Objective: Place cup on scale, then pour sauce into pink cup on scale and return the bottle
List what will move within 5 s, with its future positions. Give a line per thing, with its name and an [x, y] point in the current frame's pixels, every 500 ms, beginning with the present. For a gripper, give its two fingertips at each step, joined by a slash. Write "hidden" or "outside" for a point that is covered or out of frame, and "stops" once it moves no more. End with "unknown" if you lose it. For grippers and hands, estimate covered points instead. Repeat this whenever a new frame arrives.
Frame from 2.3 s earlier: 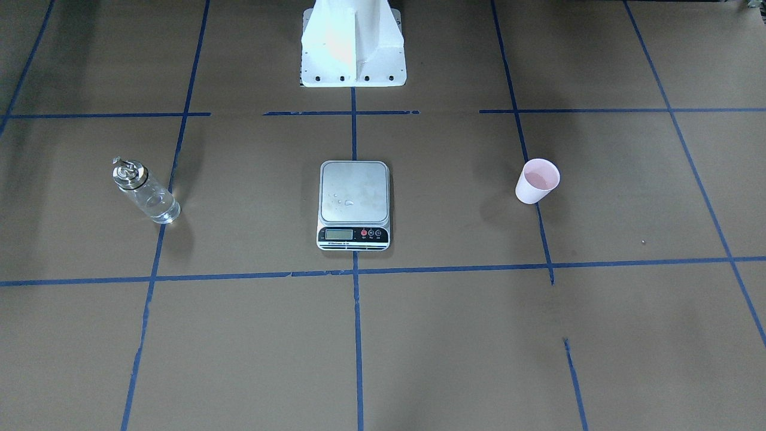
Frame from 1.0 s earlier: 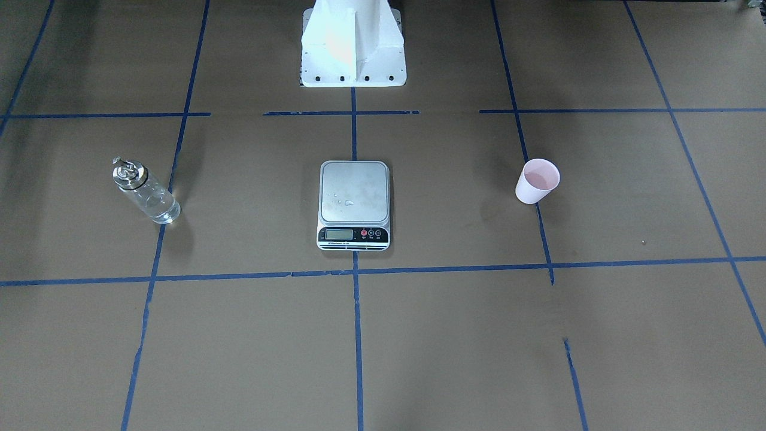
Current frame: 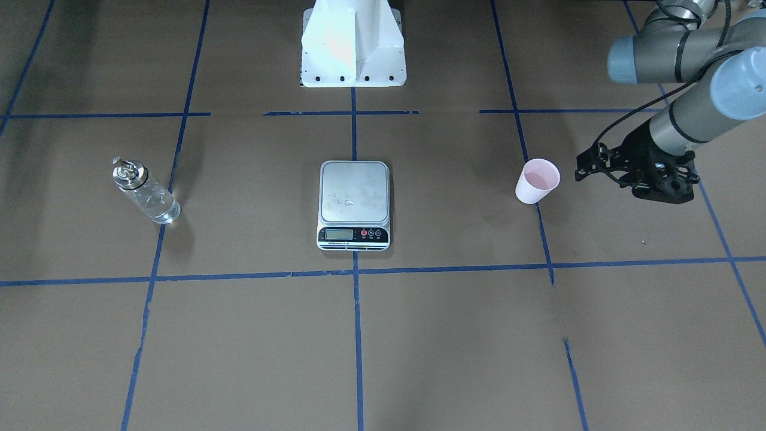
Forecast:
pink cup: [537, 181] [537, 181] [537, 181] [535, 182] [526, 187] [510, 191] [441, 184] [391, 179] [359, 176] stops
robot's left gripper: [618, 183]/[578, 176] [596, 186]/[557, 180] [583, 184]/[547, 177] [570, 181]/[537, 174] [553, 182]/[543, 180] [531, 192]/[530, 192] [446, 179]/[444, 179] [385, 170]/[384, 170] [376, 172]/[374, 172] stops

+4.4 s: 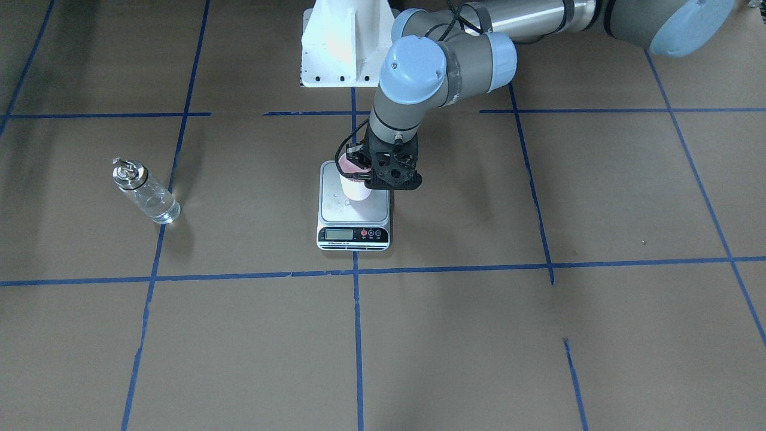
robot's left gripper: [374, 173]/[373, 173] [373, 175]/[372, 174] [380, 176]/[363, 175] [389, 164]/[366, 161] [409, 158]/[386, 155] [412, 159]/[388, 156] [414, 161]/[390, 158] [416, 162]/[392, 159] [420, 164]/[396, 161] [425, 166]/[401, 163] [427, 167]/[403, 165]
robot's right gripper: outside outside outside outside outside [74, 151]/[30, 161] [147, 138]/[101, 148] [161, 149]/[112, 155] [172, 160]/[126, 161] [184, 178]/[140, 177] [174, 191]/[129, 188]

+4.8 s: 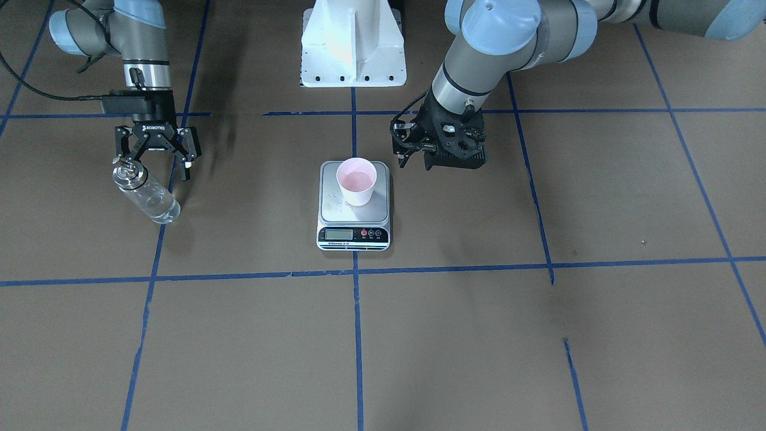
clear glass bottle with metal spout: [147, 193] [147, 193] [147, 193] [147, 193] [145, 193] [146, 192] [166, 188] [216, 185] [257, 179] [273, 176] [274, 177]
robot's left gripper: [426, 166]/[402, 164] [428, 167]/[404, 165] [429, 166]/[404, 164] [430, 167]/[405, 164] [430, 167]/[406, 165] [430, 168]/[405, 166] [440, 168]/[415, 164] [521, 176]/[494, 170] [591, 187]/[563, 181] [629, 190]/[600, 183] [633, 190]/[604, 183]
robot's right gripper: [181, 185]/[137, 184] [169, 194]/[124, 190] [171, 196]/[126, 193] [174, 199]/[129, 196] [164, 204]/[131, 201] [165, 203]/[131, 201] [188, 201]/[152, 200] [250, 198]/[215, 197] [277, 192]/[244, 189] [284, 187]/[255, 183] [286, 185]/[261, 179]

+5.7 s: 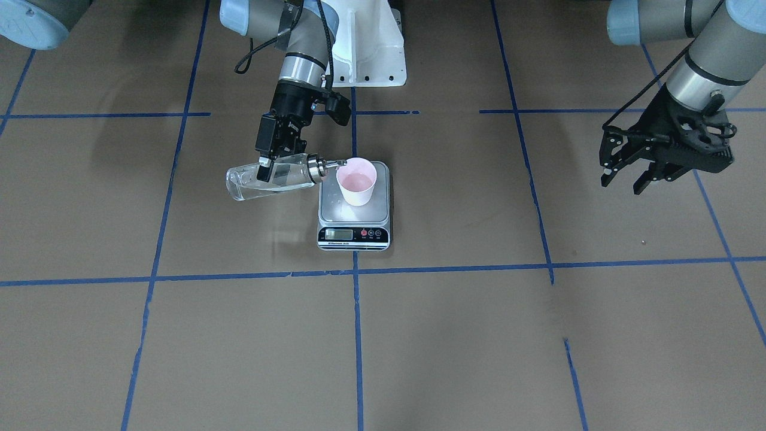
clear glass bottle with metal spout: [276, 177] [276, 179] [276, 178] [275, 177] [273, 175] [266, 169] [259, 164] [260, 154] [257, 147] [220, 157] [184, 167]
robot's right gripper: [277, 187]/[262, 182] [273, 192]/[263, 186] [270, 191]/[263, 183] [268, 190]/[264, 181] [266, 190]/[264, 179] [259, 186]/[257, 174] [256, 181]/[244, 168] [271, 176]/[247, 164] [269, 164]/[235, 154] [224, 171]/[186, 168] [183, 184]/[146, 182]

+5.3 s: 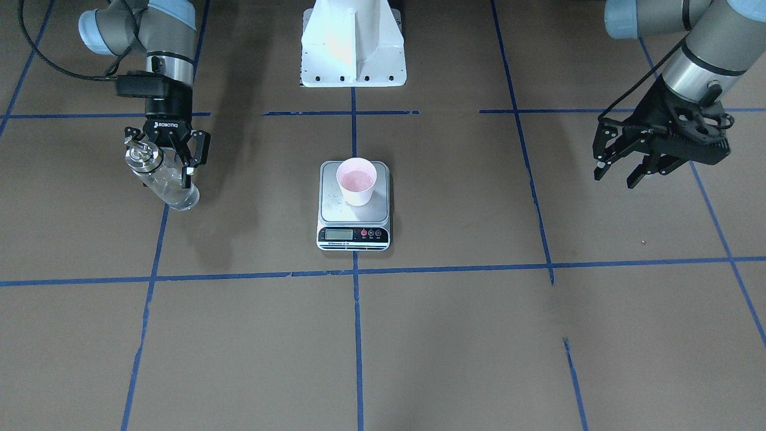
clear glass bottle with metal spout: [162, 174] [159, 180] [157, 187] [156, 192] stops
robot's left gripper: [627, 184]/[597, 177] [628, 184]/[596, 176] [627, 183]/[596, 175] [627, 178]/[595, 170] [627, 168]/[595, 160] [627, 162]/[594, 155] [625, 163]/[593, 155] [625, 164]/[592, 156] [626, 169]/[593, 161] [628, 175]/[596, 168] [652, 192]/[620, 183]
robot's right gripper: [183, 189]/[149, 187] [183, 196]/[153, 195] [178, 203]/[147, 200] [177, 204]/[139, 200] [180, 201]/[135, 197] [186, 188]/[142, 185] [180, 169]/[135, 168] [143, 157]/[100, 157] [123, 155]/[79, 157] [77, 173]/[31, 175] outside

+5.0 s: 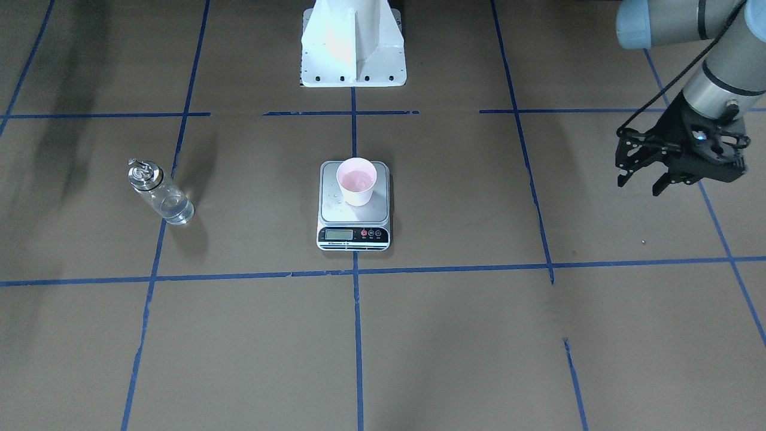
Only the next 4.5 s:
robot's left gripper: [656, 193]/[624, 185] [765, 225]/[730, 215] outside outside outside outside outside outside stops

